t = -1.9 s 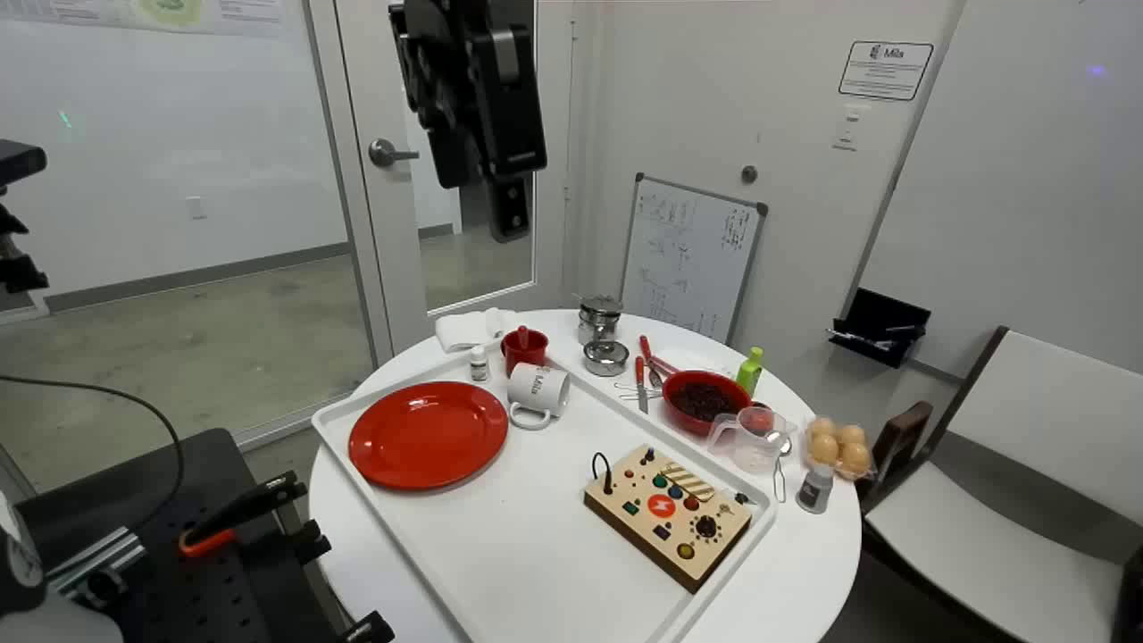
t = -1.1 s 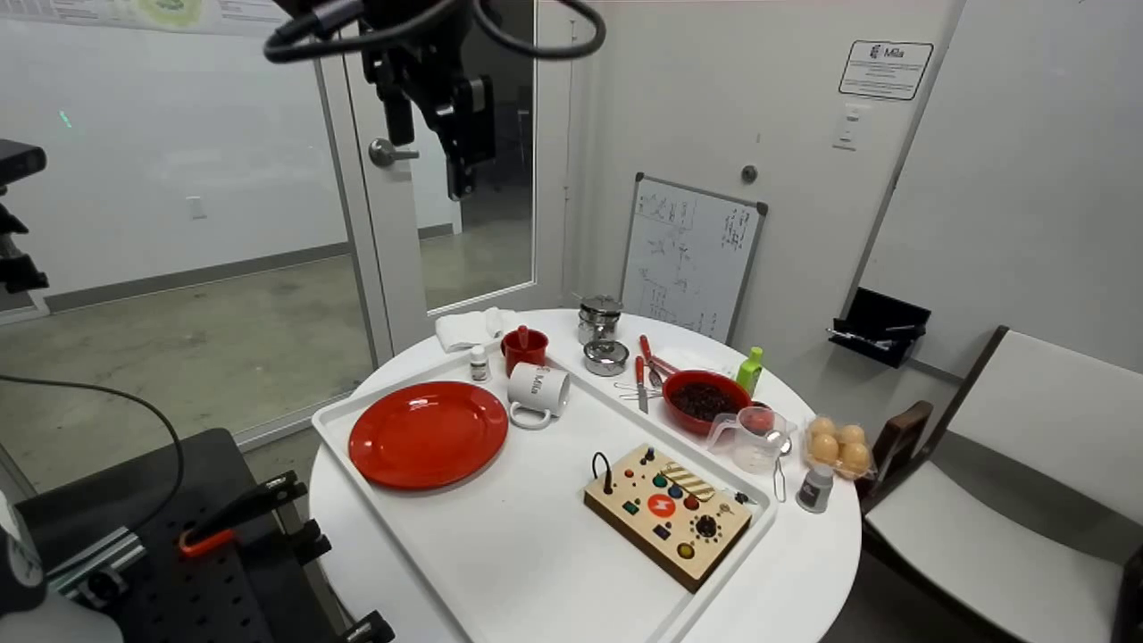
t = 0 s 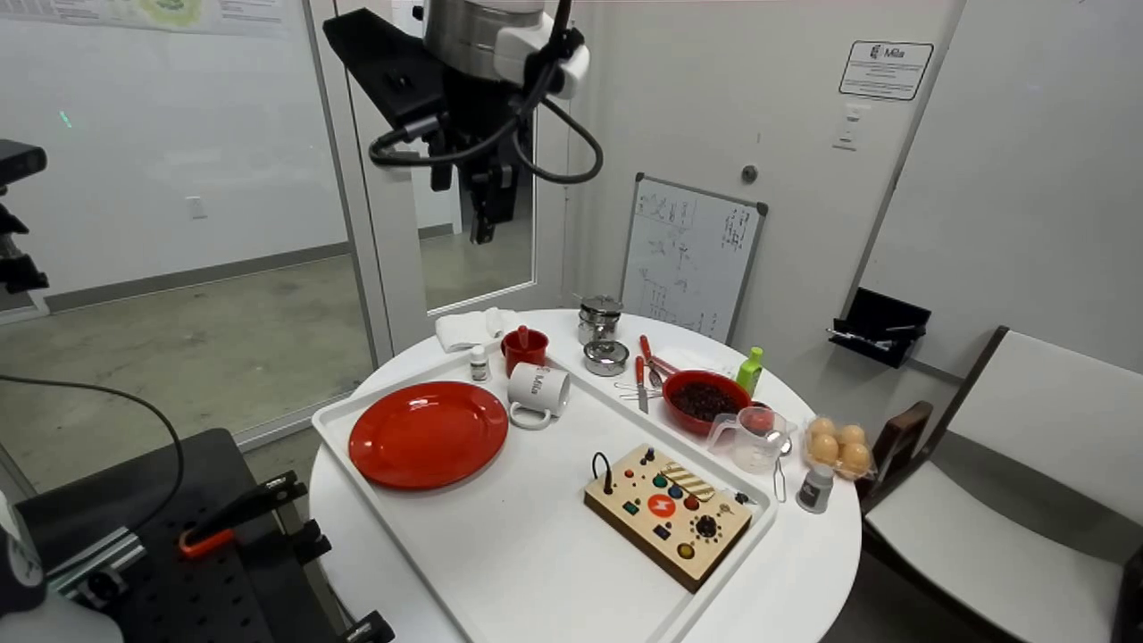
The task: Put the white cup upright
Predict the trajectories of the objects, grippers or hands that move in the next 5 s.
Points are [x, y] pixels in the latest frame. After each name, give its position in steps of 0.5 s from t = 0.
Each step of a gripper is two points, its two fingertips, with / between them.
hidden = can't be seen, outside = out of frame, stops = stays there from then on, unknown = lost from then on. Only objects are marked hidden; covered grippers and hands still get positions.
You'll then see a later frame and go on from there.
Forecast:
gripper: [482, 244]/[444, 194] [487, 263]/[445, 207] [512, 291]/[475, 240] [521, 297]/[488, 247] [527, 326]/[500, 275] [558, 355]/[536, 307] [569, 369]/[551, 322] [572, 385]/[556, 340] [570, 387]/[555, 342] [567, 393]/[554, 348] [559, 392]/[547, 346]

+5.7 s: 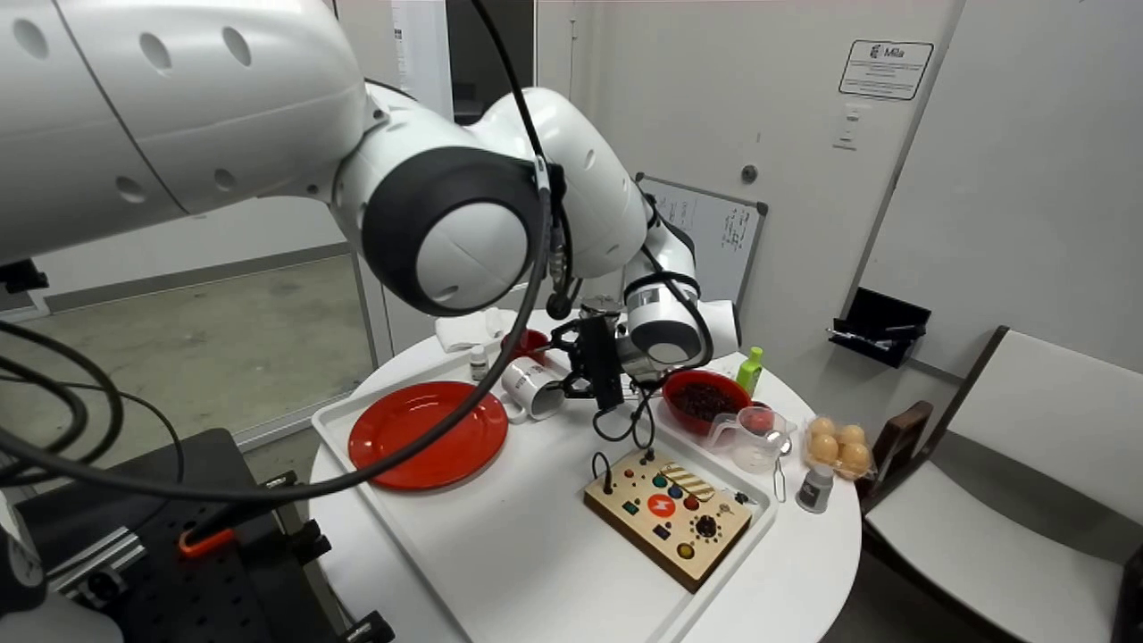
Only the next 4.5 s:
white mug: [532, 389] [537, 386] [541, 382] [551, 378] [564, 373] [581, 388] [599, 414] [598, 420] stops
gripper: [543, 390]/[535, 357] [539, 377]/[537, 370] [545, 363]/[544, 360] [565, 355]/[564, 352] [574, 344]/[572, 341] [578, 367]/[576, 364] [590, 387]/[588, 385] [587, 391]/[585, 389] [588, 396]/[576, 387] [589, 393]/[559, 370]

